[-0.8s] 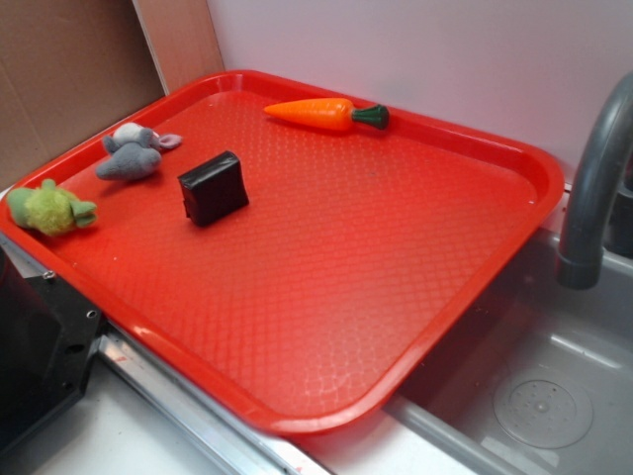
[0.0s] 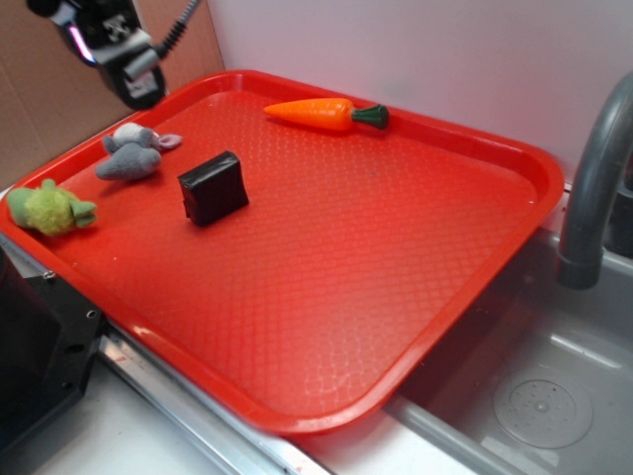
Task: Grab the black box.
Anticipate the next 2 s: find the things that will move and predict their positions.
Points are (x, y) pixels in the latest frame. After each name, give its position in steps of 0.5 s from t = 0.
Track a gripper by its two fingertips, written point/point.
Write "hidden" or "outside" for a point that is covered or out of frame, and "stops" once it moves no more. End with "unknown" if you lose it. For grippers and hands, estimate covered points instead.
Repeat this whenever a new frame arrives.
black box: (214, 188) (214, 188) (214, 188) (214, 189) (205, 140)
robot's right gripper: (122, 67)/(160, 96) (197, 130)/(234, 163) (188, 147)/(221, 178) (208, 199)/(245, 229) (210, 160)/(237, 179)

